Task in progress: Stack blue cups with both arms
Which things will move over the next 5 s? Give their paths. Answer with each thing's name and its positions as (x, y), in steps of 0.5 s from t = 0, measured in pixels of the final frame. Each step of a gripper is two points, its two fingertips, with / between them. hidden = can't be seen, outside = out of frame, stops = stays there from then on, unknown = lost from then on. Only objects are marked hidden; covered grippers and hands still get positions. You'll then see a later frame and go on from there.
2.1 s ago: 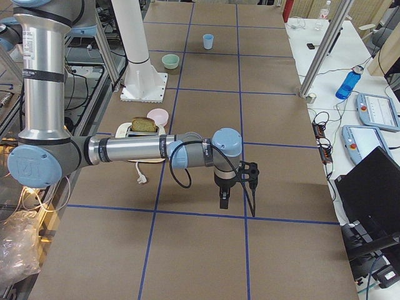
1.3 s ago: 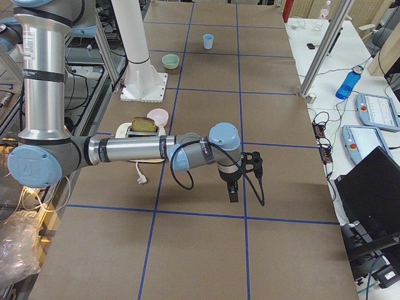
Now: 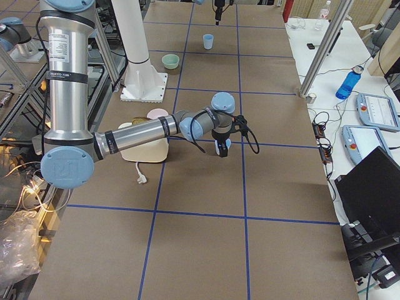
light blue cup: (208, 41) (208, 41) (208, 41) (208, 41) (208, 41) (209, 42) (215, 49) (220, 56) (225, 64) (227, 71) (228, 78)
left gripper: (217, 26)/(217, 23) (214, 30)/(214, 28) (211, 35)/(211, 32) (209, 37)/(209, 35) (209, 38)/(209, 36) (210, 39)/(210, 38) (215, 46)/(215, 44) (221, 52)/(221, 51) (225, 59)/(225, 58) (227, 66)/(227, 65) (229, 74)/(229, 72)
right gripper: (224, 157)/(223, 152) (225, 153)/(225, 149) (226, 151)/(226, 147) (227, 151)/(227, 146) stops

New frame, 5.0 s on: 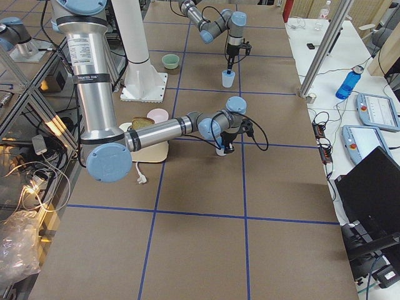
light blue cup: (222, 146) (221, 145) (223, 140) (230, 126) (236, 111) (236, 97) (234, 84) (232, 74) (228, 74) (226, 75) (226, 79)
left gripper: (229, 74)/(229, 73) (228, 77)/(228, 75) (227, 77)/(228, 75) (229, 72)/(229, 70) (230, 68)/(231, 65) (232, 55)/(232, 52) (233, 41)/(234, 38) (235, 27)/(235, 24) (235, 15)/(235, 12) (236, 7)/(236, 4) outside
right gripper: (229, 152)/(227, 149) (228, 151)/(226, 148) (228, 146)/(228, 143) (234, 131)/(233, 129) (240, 116)/(239, 114) (239, 102)/(239, 100) (236, 88)/(236, 87) (233, 79)/(233, 77) (230, 78)/(230, 76) stops

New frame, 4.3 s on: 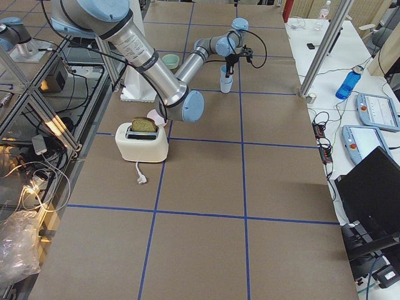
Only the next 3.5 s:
right gripper: (227, 78)/(227, 76) (228, 79)/(228, 77) (228, 80)/(228, 77) (233, 108)/(233, 104) (239, 144)/(239, 140) (246, 180)/(246, 176) (235, 196)/(235, 192) (223, 212)/(223, 207)

